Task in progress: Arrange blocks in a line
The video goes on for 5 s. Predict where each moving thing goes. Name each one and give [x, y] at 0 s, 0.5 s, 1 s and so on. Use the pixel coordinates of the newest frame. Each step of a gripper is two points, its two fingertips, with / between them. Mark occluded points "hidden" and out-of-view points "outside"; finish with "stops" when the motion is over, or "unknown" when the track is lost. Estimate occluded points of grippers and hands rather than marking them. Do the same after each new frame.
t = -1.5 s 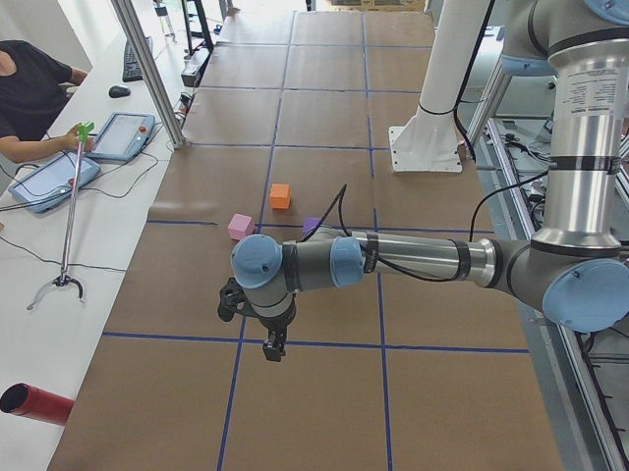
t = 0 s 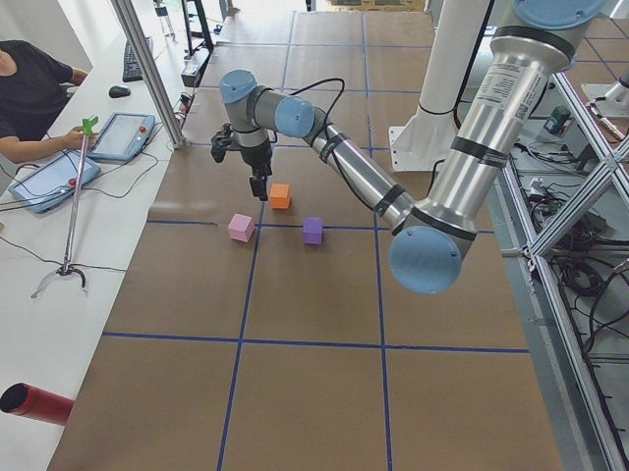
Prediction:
orange block: [280, 196] [280, 196] [280, 196] [280, 196] [280, 196] [279, 196] [275, 194] [272, 194] [271, 201] [270, 208] [272, 213]
black robot gripper: [260, 200]/[264, 197] [274, 197]/[277, 192] [277, 198]/[281, 191] [275, 201]/[278, 192] [273, 203]/[276, 193] [276, 203]/[278, 194] [274, 201]/[276, 191] [272, 201]/[274, 192] [270, 208]/[273, 199] [268, 215]/[272, 206] [270, 221]/[274, 211]

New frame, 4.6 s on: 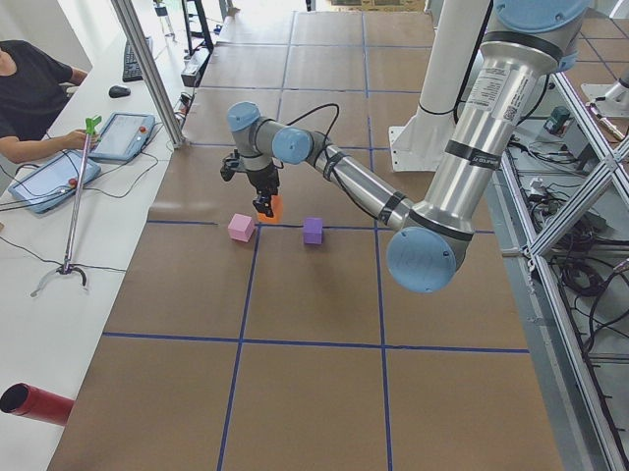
orange block: [269, 209] [273, 215] [276, 220] [278, 226] [278, 229] stops
black robot gripper: [267, 217]/[271, 207] [271, 222]/[274, 213] [274, 227]/[277, 218] [276, 233]/[279, 224] [276, 236]/[279, 227] [275, 238]/[278, 229] [273, 239]/[277, 229] [268, 248]/[273, 238] [255, 275]/[260, 267] [242, 302]/[248, 296] [262, 341]/[268, 335]

